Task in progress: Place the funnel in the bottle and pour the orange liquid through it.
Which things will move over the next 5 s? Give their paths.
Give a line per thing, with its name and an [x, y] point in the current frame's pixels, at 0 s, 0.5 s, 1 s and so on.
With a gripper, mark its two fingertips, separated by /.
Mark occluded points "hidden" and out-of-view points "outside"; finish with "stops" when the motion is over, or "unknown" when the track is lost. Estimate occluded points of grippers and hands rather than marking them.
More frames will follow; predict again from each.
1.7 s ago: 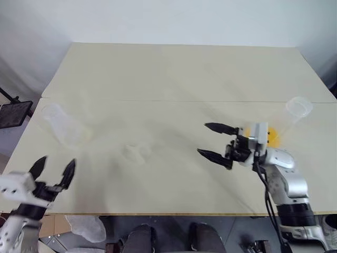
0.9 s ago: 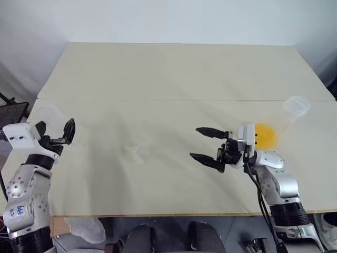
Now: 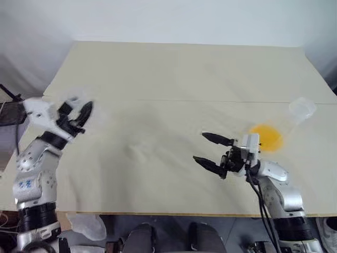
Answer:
frosted plastic conical flask: [85, 112] [172, 123] [189, 128] stops
clear plastic funnel: [139, 152] [139, 152] [139, 152] [139, 152] [130, 155] [120, 159] [121, 159] [125, 158] [122, 157] [121, 148] [136, 113]
left gripper: [75, 98]/[93, 101] [177, 108]/[183, 122] [198, 112]/[202, 135] [185, 111]/[191, 135] [132, 134]/[146, 151] [69, 162]/[93, 173] [96, 164]/[119, 176] [104, 157]/[126, 167] [112, 148]/[129, 156] [119, 143]/[121, 146] [131, 106]/[135, 110]
right gripper: [202, 133]/[193, 157] [241, 140]/[225, 161] [245, 142]/[227, 162] [240, 138]/[222, 159] [221, 137]/[210, 161] [199, 137]/[196, 164] [198, 139]/[195, 166] [202, 140]/[198, 166] [201, 138]/[196, 163] [205, 137]/[198, 162] [224, 130]/[211, 150]

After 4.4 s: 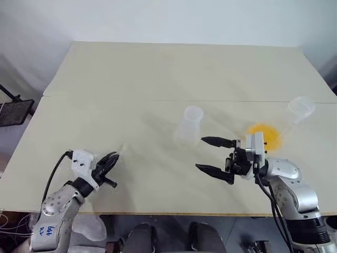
clear plastic funnel: [119, 156] [131, 114] [157, 110] [181, 106] [183, 109] [186, 108] [185, 110] [166, 131] [161, 139] [164, 140] [165, 140]
left gripper: [117, 152]/[120, 154] [125, 106]/[129, 110] [155, 106]/[158, 109] [183, 105]/[184, 108] [183, 105]/[185, 109] [190, 99]/[193, 104] [185, 97]/[188, 101] [175, 89]/[178, 92] [149, 112]/[157, 119] [114, 151]/[131, 165] [135, 150]/[150, 162]
right gripper: [201, 139]/[195, 164] [222, 129]/[210, 150] [232, 133]/[216, 151] [241, 135]/[220, 151] [241, 137]/[220, 152] [241, 134]/[220, 150] [240, 134]/[219, 149] [238, 134]/[217, 150] [229, 133]/[211, 152] [215, 132]/[204, 156] [225, 138]/[214, 162]

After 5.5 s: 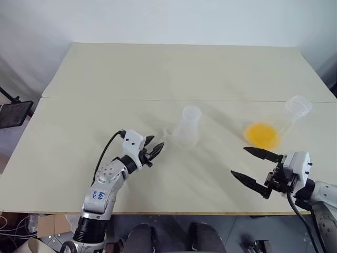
clear plastic funnel: [165, 140] [153, 141] [147, 123] [161, 106] [177, 109] [170, 97] [174, 101] [186, 109] [191, 109] [188, 109] [188, 109]
left gripper: [155, 136]/[164, 142] [146, 138]/[148, 139] [139, 117]/[140, 119] [154, 99]/[155, 102] [171, 101]/[173, 103] [163, 89]/[165, 92] [168, 95]/[169, 98] [182, 103]/[183, 106] [189, 98]/[192, 112] [166, 80]/[168, 102] [149, 100]/[155, 122]
right gripper: [243, 148]/[231, 171] [245, 148]/[231, 170] [252, 147]/[234, 168] [263, 146]/[241, 163] [258, 145]/[235, 162] [256, 143]/[233, 161] [254, 145]/[231, 162] [257, 145]/[233, 162] [263, 144]/[237, 160] [276, 133]/[248, 147] [309, 135]/[278, 141]

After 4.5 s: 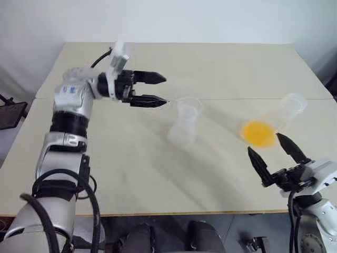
large clear plastic bottle: [272, 121] [272, 121] [272, 121] [272, 118] [271, 116] [267, 115] [251, 104] [223, 81] [222, 74] [221, 66] [222, 65]
left gripper: [166, 80]/[168, 102] [149, 100]/[155, 122] [142, 115]/[150, 138] [145, 117]/[153, 141] [145, 116]/[153, 141] [145, 116]/[153, 141] [143, 115]/[152, 139] [149, 116]/[158, 141] [150, 117]/[160, 141] [152, 118]/[162, 141] [152, 117]/[163, 140]
right gripper: [276, 133]/[248, 147] [309, 135]/[278, 141] [315, 124]/[285, 124] [296, 107]/[270, 105] [292, 103]/[267, 98] [287, 102]/[264, 96] [265, 86]/[240, 87] [210, 66]/[199, 91] [201, 67]/[196, 90] [192, 67]/[194, 89] [193, 68]/[195, 89]

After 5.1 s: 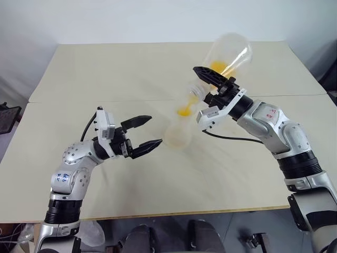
large clear plastic bottle: [222, 65] [224, 63] [223, 62] [222, 62] [222, 60] [222, 58] [222, 57] [232, 67] [248, 100] [252, 119] [252, 119]
left gripper: [152, 117]/[163, 140] [152, 117]/[163, 140] [152, 117]/[163, 140] [151, 117]/[163, 140] [151, 116]/[163, 139] [151, 116]/[164, 138] [151, 115]/[164, 137] [151, 115]/[164, 137] [151, 115]/[163, 138] [145, 115]/[159, 137] [134, 117]/[148, 138]
right gripper: [193, 68]/[195, 89] [193, 66]/[195, 87] [192, 68]/[194, 88] [191, 69]/[193, 88] [190, 68]/[193, 87] [190, 67]/[193, 86] [189, 68]/[193, 86] [227, 58]/[211, 76] [263, 81]/[238, 87] [268, 94]/[245, 99] [270, 75]/[248, 92]

